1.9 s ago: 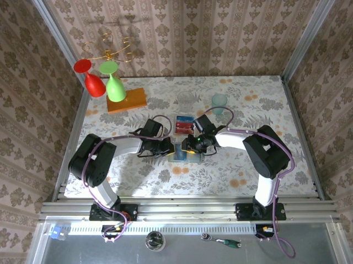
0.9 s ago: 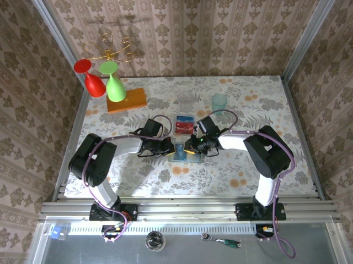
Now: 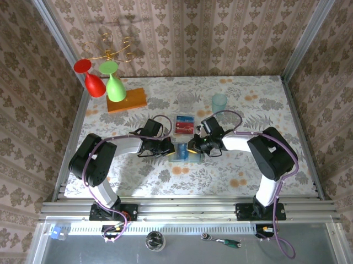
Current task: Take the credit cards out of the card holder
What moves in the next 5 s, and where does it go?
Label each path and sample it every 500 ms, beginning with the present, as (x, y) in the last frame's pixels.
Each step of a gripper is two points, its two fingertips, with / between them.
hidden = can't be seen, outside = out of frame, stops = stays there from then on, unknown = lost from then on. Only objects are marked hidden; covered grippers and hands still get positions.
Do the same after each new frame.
bright blue credit card: (183, 151) (188, 152) (190, 151) (189, 152) (189, 152) (192, 144) (194, 134) (191, 126) (186, 118) stops
robot's left gripper: (174, 152)/(174, 151) (175, 151)/(175, 151) (176, 151)/(176, 151) (176, 154)/(176, 153) (176, 155)/(176, 155) (175, 154)/(175, 154) (171, 149)/(171, 149) (164, 143)/(164, 143) (162, 140)/(162, 140) (163, 138)/(164, 137) (164, 137)/(164, 137)
robot's right gripper: (188, 148)/(189, 149) (193, 149)/(193, 149) (194, 147)/(195, 147) (192, 148)/(193, 148) (190, 150)/(191, 150) (192, 144)/(193, 144) (195, 131)/(195, 131) (191, 123)/(192, 123) (186, 115)/(186, 114) (186, 115)/(186, 115) (185, 118)/(186, 114)

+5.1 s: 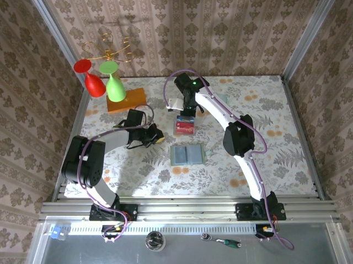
robot's left gripper: (164, 137)/(164, 137) (167, 139)/(167, 139) (171, 150)/(172, 149) (172, 154)/(172, 153) (172, 157)/(172, 156) (171, 156)/(172, 155) (171, 154)/(172, 153) (170, 150)/(170, 150) (170, 150)/(170, 150) (170, 150)/(170, 150) (172, 153)/(172, 153)
robot's right gripper: (185, 118)/(186, 114) (183, 119)/(184, 115) (181, 133)/(185, 129) (181, 145)/(186, 143) (179, 150)/(183, 150) (184, 150)/(189, 150) (185, 146)/(190, 147) (185, 143)/(189, 143) (186, 143)/(190, 144) (178, 147)/(183, 148) (178, 148)/(183, 149)

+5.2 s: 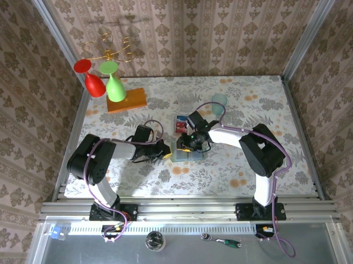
robot's left gripper: (172, 153)/(172, 153) (172, 153)/(172, 153) (172, 153)/(172, 153) (171, 153)/(172, 152) (171, 152)/(172, 152) (171, 153)/(171, 153) (171, 153)/(171, 153) (173, 149)/(174, 148) (176, 149)/(179, 147) stops
robot's right gripper: (178, 148)/(183, 149) (180, 150)/(185, 151) (185, 148)/(190, 149) (186, 149)/(191, 150) (179, 148)/(184, 149) (181, 151)/(186, 151) (185, 150)/(190, 151) (185, 150)/(189, 151) stops

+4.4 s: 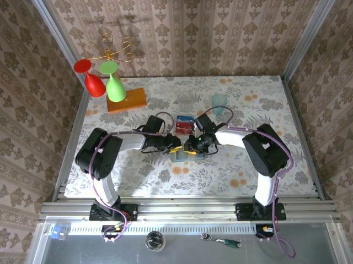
robot's left gripper: (179, 148)/(182, 146) (178, 148)/(181, 146) (176, 148)/(180, 146) (178, 149)/(182, 147) (180, 150)/(184, 148) (184, 147)/(188, 145) (193, 148)/(197, 146) (195, 149)/(200, 146) (184, 149)/(188, 147) (175, 150)/(176, 149) (175, 150)/(175, 150)
robot's right gripper: (186, 150)/(189, 151) (188, 151)/(189, 151) (189, 151)/(190, 151) (189, 150)/(189, 151) (188, 150)/(189, 151) (191, 144)/(193, 145) (205, 141)/(207, 142) (206, 144)/(209, 145) (195, 148)/(197, 148) (186, 148)/(189, 149) (185, 148)/(189, 149)

